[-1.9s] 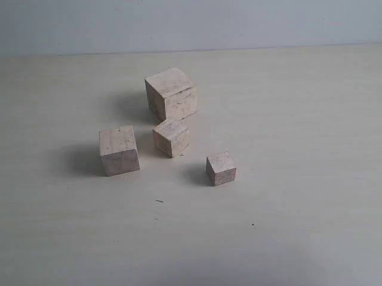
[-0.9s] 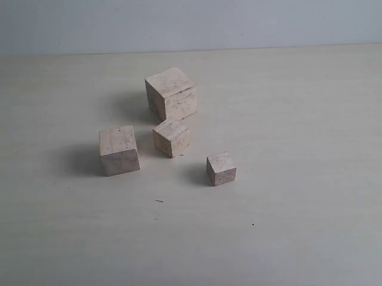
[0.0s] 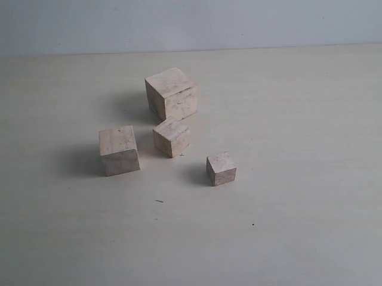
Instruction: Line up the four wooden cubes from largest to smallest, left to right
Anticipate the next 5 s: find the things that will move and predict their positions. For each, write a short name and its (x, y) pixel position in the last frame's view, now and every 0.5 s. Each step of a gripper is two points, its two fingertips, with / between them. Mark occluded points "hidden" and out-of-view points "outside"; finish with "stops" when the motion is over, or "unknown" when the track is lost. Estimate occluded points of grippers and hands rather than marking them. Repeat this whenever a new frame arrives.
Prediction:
largest wooden cube: (171, 95) (171, 95) (171, 95) (171, 95) (171, 95) (171, 95) (171, 95) (171, 95) (96, 75) (74, 123) (111, 125)
second-largest wooden cube: (119, 151) (119, 151) (119, 151) (119, 151) (119, 151) (119, 151) (119, 151) (119, 151) (119, 151) (123, 149) (155, 137)
second-smallest wooden cube: (171, 137) (171, 137) (171, 137) (171, 137) (171, 137) (171, 137) (171, 137) (171, 137) (171, 137) (171, 137) (188, 136)
robot's right gripper: outside outside (190, 40)/(191, 39) (134, 81)/(179, 57) (145, 64)/(192, 48) (144, 73)/(186, 60) (148, 83)/(187, 69) (156, 102)/(189, 89) (86, 66)/(121, 55) (46, 148)/(62, 113) (118, 136)/(125, 105)

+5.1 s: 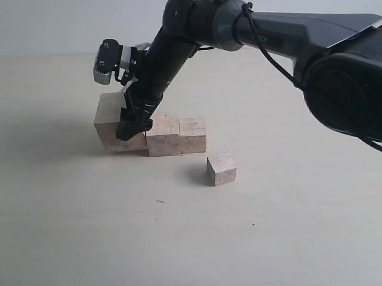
largest wooden cube: (121, 122) (118, 128) (123, 128) (127, 127) (129, 130) stops
second-largest wooden cube: (162, 134) (163, 134) (165, 135) (166, 135) (168, 136) stops
robot's right gripper: (120, 137)/(127, 106) (118, 141)/(128, 113) (125, 140)/(136, 112) (127, 143)/(138, 114) (131, 148)/(137, 118) (127, 145)/(133, 112) (116, 85)/(139, 60) (179, 29)/(180, 28) (228, 85)/(228, 85) (232, 148)/(234, 147) (205, 163)/(250, 152)

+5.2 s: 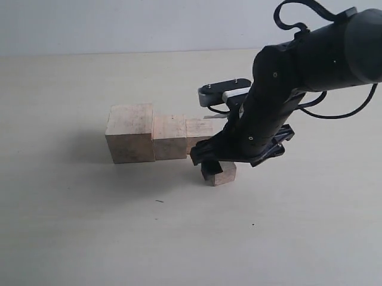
smallest wooden cube: (221, 169) (249, 143) (267, 117) (252, 132) (241, 138) (231, 139) (223, 140) stops
robot's right gripper: (205, 176)/(249, 164) (242, 170)/(259, 152) (275, 119)/(282, 102) (262, 148)/(259, 130) (235, 139)/(232, 120) (231, 149)/(229, 131) (231, 149)/(228, 131) (228, 151)/(227, 126) (225, 121)/(230, 96) (252, 128)/(252, 128) (248, 146)/(248, 146)

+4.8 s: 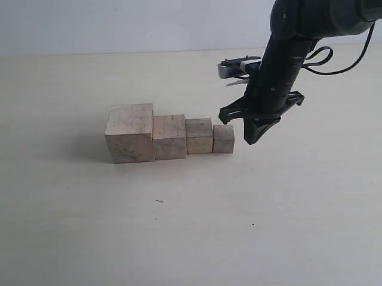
robot's right gripper: (249, 141)/(249, 141) (242, 146)/(242, 146) (234, 144)/(235, 144) (234, 146)/(234, 146) (246, 65)/(246, 65) (292, 28)/(292, 28) outside outside outside outside outside

